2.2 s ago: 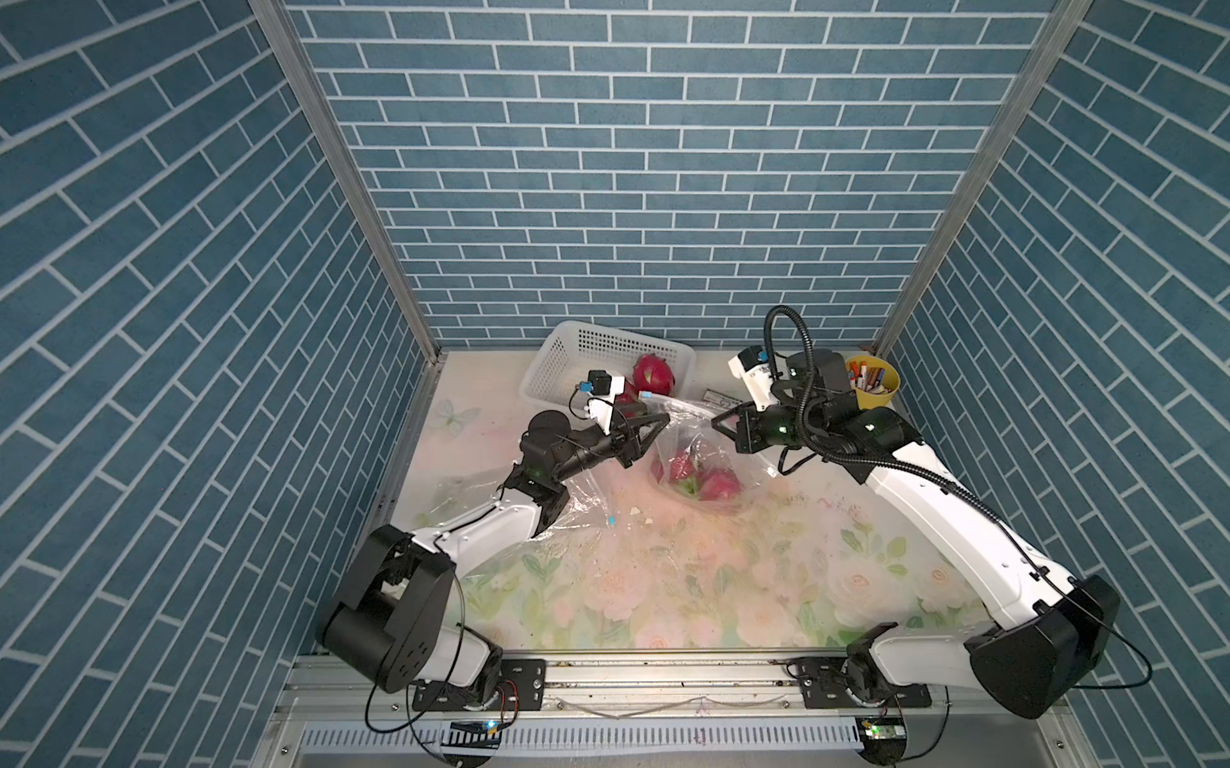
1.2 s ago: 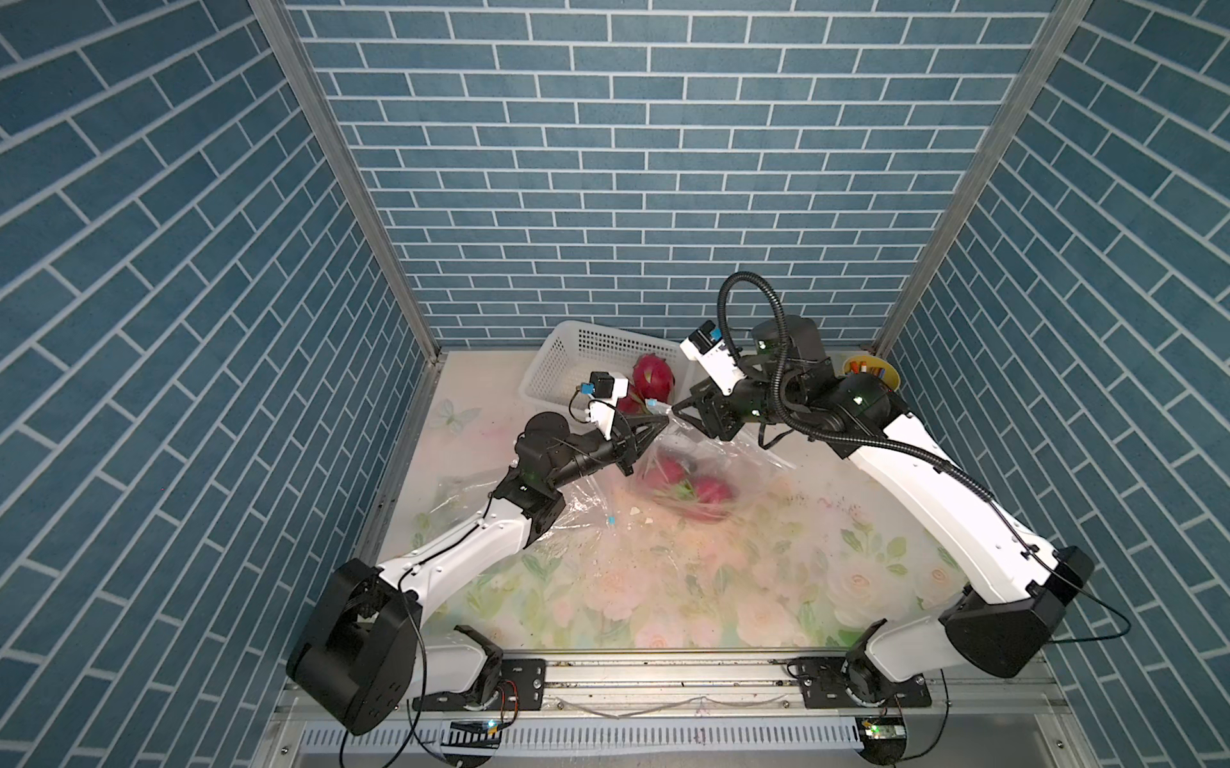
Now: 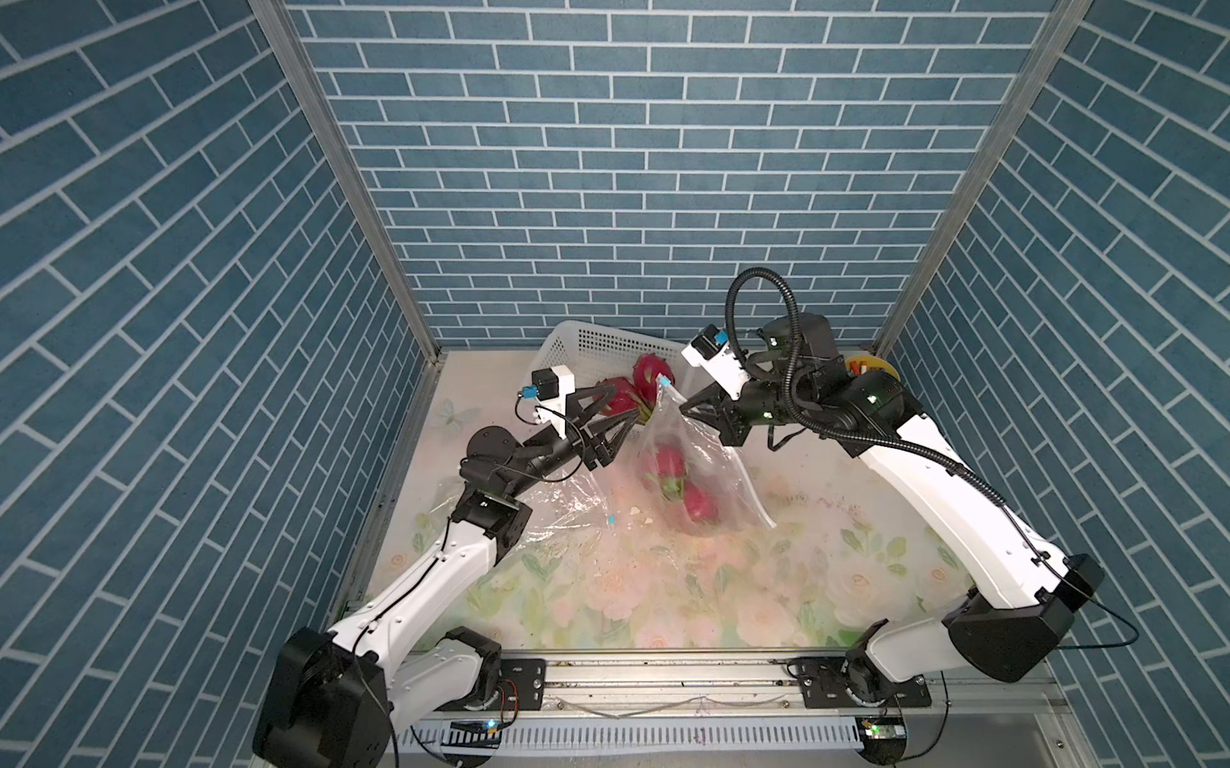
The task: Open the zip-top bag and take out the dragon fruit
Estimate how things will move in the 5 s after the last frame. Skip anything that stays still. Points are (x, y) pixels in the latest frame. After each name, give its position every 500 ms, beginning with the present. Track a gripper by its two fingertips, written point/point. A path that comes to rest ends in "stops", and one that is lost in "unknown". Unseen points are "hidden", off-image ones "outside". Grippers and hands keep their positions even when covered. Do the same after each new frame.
robot's left gripper: (615, 388)/(637, 411) (651, 394)/(660, 417) (664, 393)/(667, 407) (669, 401)/(669, 402) (676, 406)/(676, 407) stops

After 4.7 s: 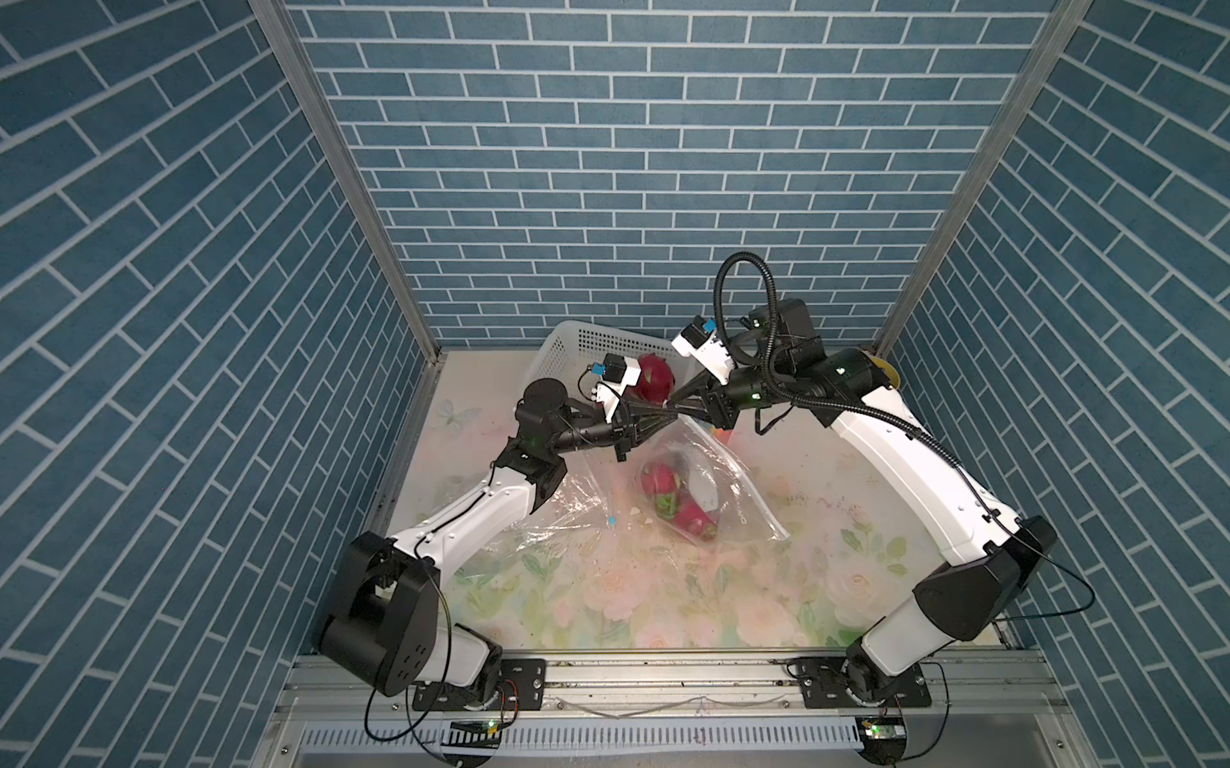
robot's left gripper: (676, 414)/(676, 415) (674, 413)/(674, 415) (668, 410)/(675, 423) (676, 418)/(676, 419) (676, 416)/(676, 417) (674, 413)/(677, 419) (652, 386)/(659, 401) (662, 388)/(667, 402) (672, 393)/(672, 394) (673, 394)/(674, 394) (679, 401)/(679, 402)

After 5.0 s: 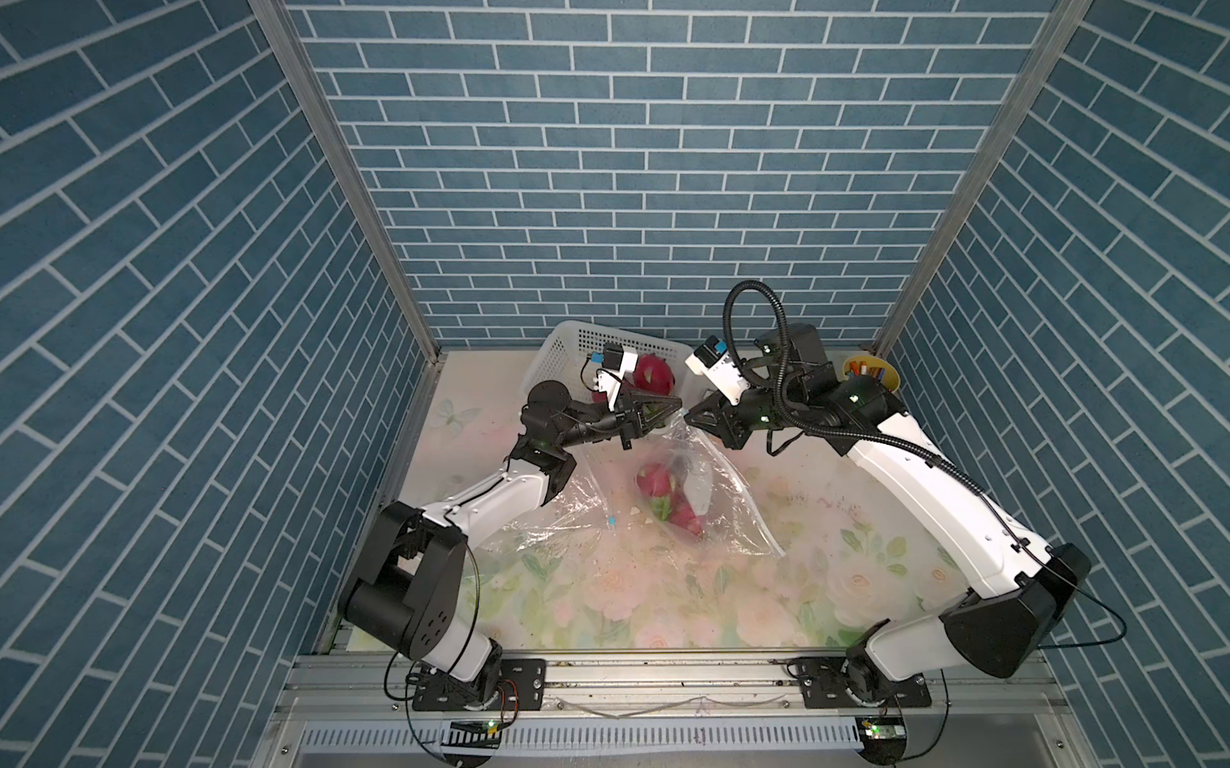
robot's left gripper: (679, 401)/(679, 402) (668, 390)/(668, 390) (656, 383)/(656, 384) (654, 380)/(654, 380) (650, 376)/(651, 377) (655, 386)/(655, 386) (653, 381)/(653, 382) (624, 380)/(644, 389) (629, 431)/(654, 435) (660, 444)/(661, 444) (653, 439)/(654, 439)
robot's right gripper: (685, 420)/(688, 417) (694, 438)/(696, 435) (711, 477)/(714, 474) (735, 503)/(737, 501) (738, 503)/(744, 498) (707, 427)/(734, 414) (670, 452)/(692, 439) (674, 443)/(674, 442) (677, 433)/(677, 433) (699, 427)/(699, 427) (752, 426)/(752, 426)

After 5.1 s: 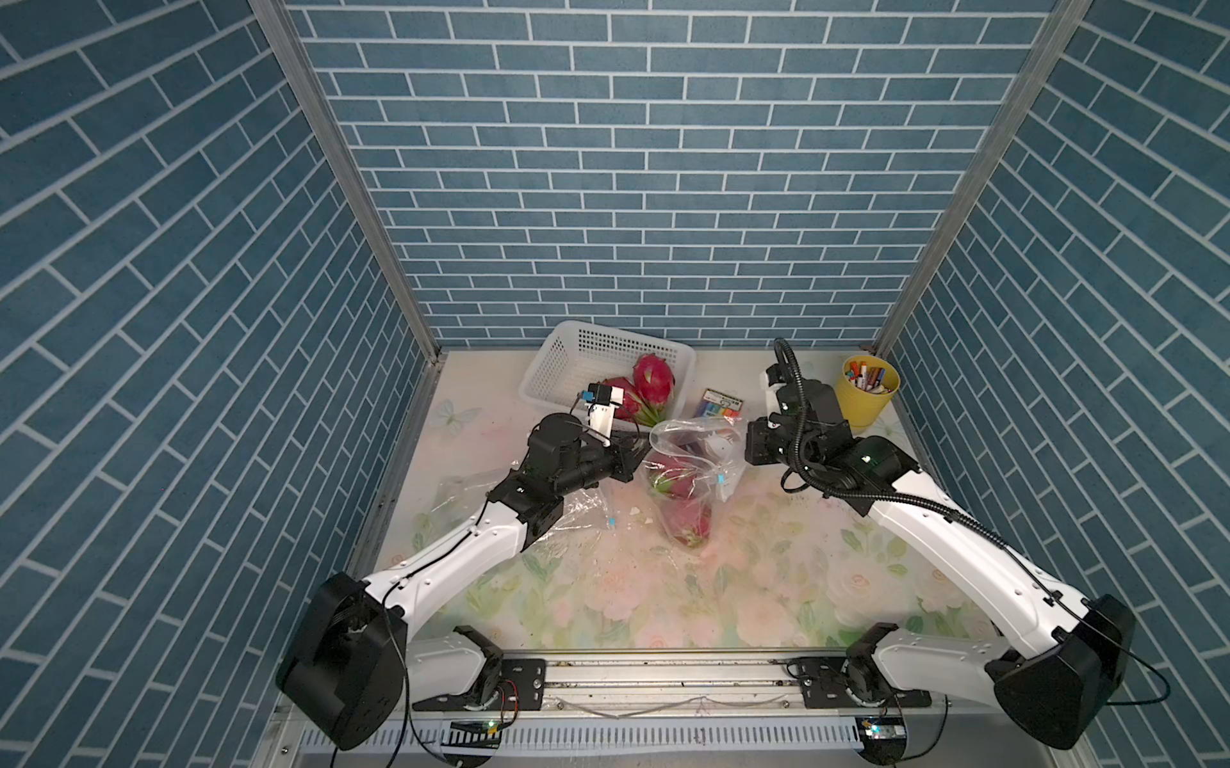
clear zip-top bag with blue slider: (692, 478) (690, 463) (690, 468) (687, 481) (674, 492) (654, 503) (653, 497) (653, 497) (655, 503) (660, 502) (676, 499)
pink dragon fruit: (671, 474) (671, 472) (675, 472) (671, 478) (660, 487) (643, 494) (645, 491) (647, 493) (646, 497) (652, 496) (675, 499)
robot's left gripper: (654, 437)/(655, 437) (660, 436)/(661, 436) (665, 436)/(666, 436) (667, 437)/(668, 437) (637, 455)/(655, 460) (599, 488)/(602, 488) (612, 476)/(612, 476) (618, 461)/(619, 461) (590, 457)/(600, 456) (609, 494)/(612, 493) (645, 508)/(647, 508)
robot's right gripper: (752, 427)/(752, 427) (738, 410)/(749, 408) (689, 434)/(689, 434) (675, 457)/(676, 457) (680, 473)/(682, 472) (669, 474)/(672, 474) (657, 462)/(685, 455) (644, 481)/(652, 478) (645, 487)/(655, 484) (652, 487)/(671, 484) (648, 491)/(668, 490)

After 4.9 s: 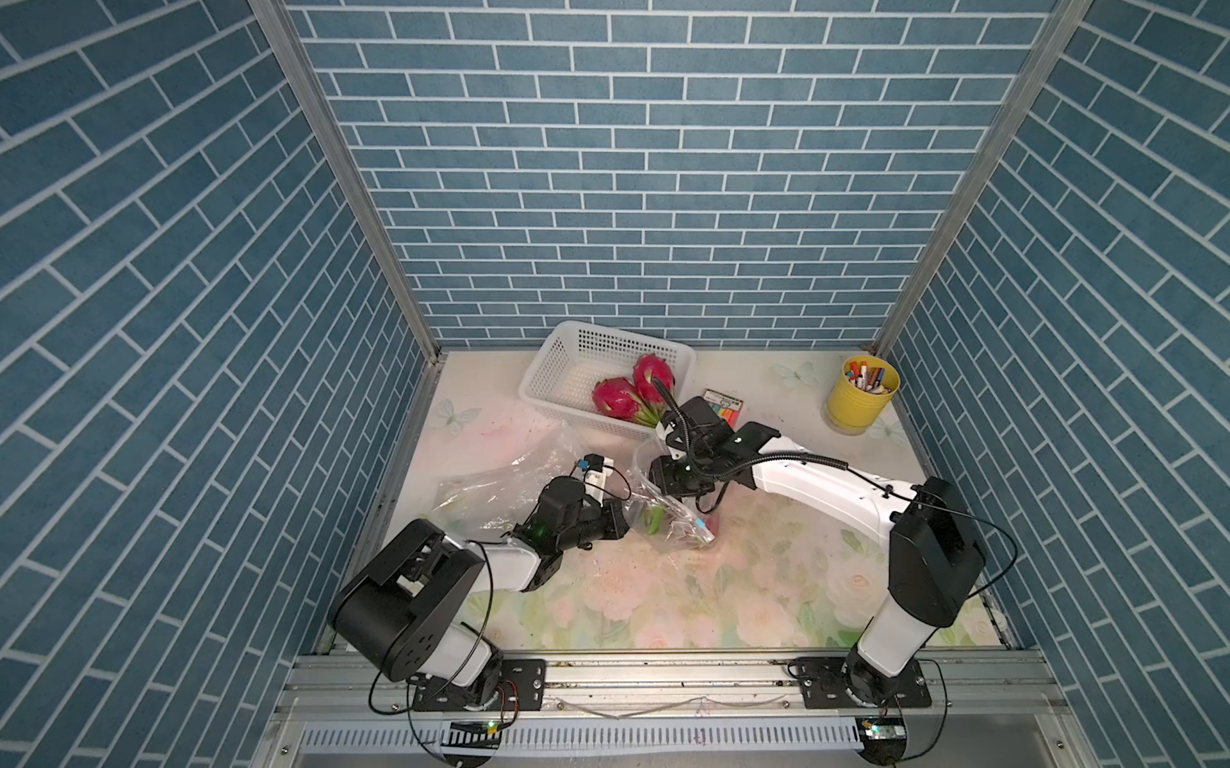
clear zip-top bag with blue slider: (675, 499) (684, 497) (685, 494) (688, 488) (693, 491) (705, 495) (700, 509) (700, 509) (689, 498) (688, 483) (698, 478)
pink dragon fruit: (673, 499) (686, 495) (686, 489) (684, 479) (686, 473) (683, 469) (669, 505) (667, 507) (675, 501) (693, 479) (727, 453)
pink dragon fruit: (698, 516) (706, 510) (709, 507) (713, 504) (715, 500) (717, 499) (717, 501) (717, 501) (705, 503) (692, 500) (685, 501)
robot's left gripper: (643, 508)/(644, 508) (659, 508)/(660, 508) (634, 495)/(634, 495) (626, 495)/(627, 494) (624, 491)/(624, 491) (612, 479)/(637, 478) (623, 478)/(650, 477) (649, 479)/(651, 479) (635, 466)/(636, 466) (631, 470)/(632, 470) (627, 472)/(628, 471)
robot's right gripper: (646, 488)/(666, 487) (663, 506)/(682, 506) (660, 502)/(683, 501) (659, 482)/(687, 483) (681, 481)/(685, 481) (699, 486)/(703, 485) (692, 517)/(694, 516) (692, 519)/(694, 518) (700, 516)/(702, 515) (722, 498)/(724, 497) (748, 477)/(752, 476)

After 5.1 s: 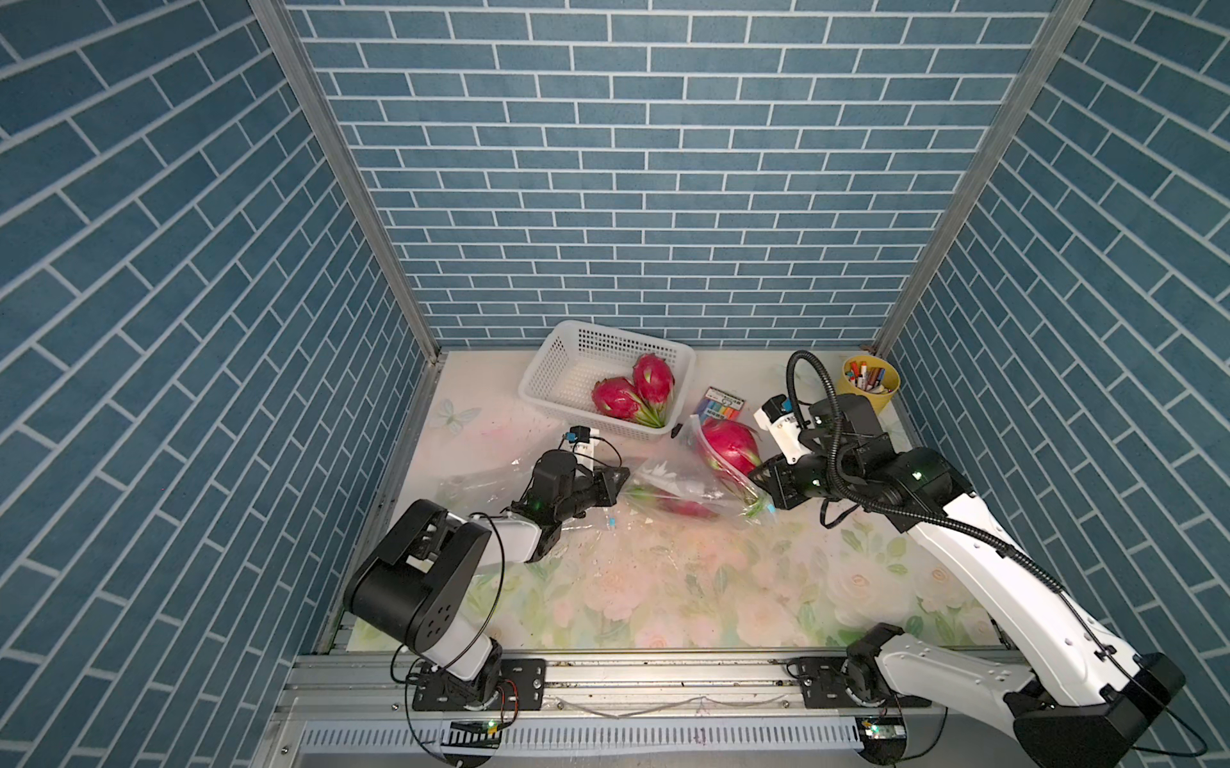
clear zip-top bag with blue slider: (700, 478) (691, 488) (700, 498) (688, 531) (676, 553) (676, 553) (676, 553) (676, 553) (676, 553) (684, 557) (694, 540)
pink dragon fruit: (732, 449) (751, 413) (715, 371) (669, 354) (650, 366) (638, 369) stops
pink dragon fruit: (684, 501) (678, 501) (678, 504) (679, 517) (682, 526) (682, 526) (682, 526) (682, 526) (682, 526) (687, 527) (709, 518)
flat crumpled clear plastic bag: (521, 501) (521, 502) (523, 508) (523, 511) (523, 511) (523, 511) (523, 511) (522, 510) (517, 502) (512, 491) (517, 474)
robot's left gripper: (627, 472)/(627, 472) (622, 475)/(622, 475) (591, 459)/(625, 456) (548, 449)/(586, 439) (545, 457)/(582, 447) (546, 460)/(582, 449) (547, 462)/(583, 451) (552, 462)/(588, 453) (609, 480)/(646, 486) (625, 524)/(647, 525) (679, 462)/(684, 463)
robot's right gripper: (752, 476)/(755, 474) (778, 439)/(782, 438) (733, 394)/(737, 393) (677, 367)/(680, 366) (655, 384)/(658, 383) (633, 384)/(636, 383) (647, 401)/(659, 397) (658, 379)/(678, 373) (708, 446)/(733, 439) (727, 487)/(755, 483) (720, 497)/(744, 492)

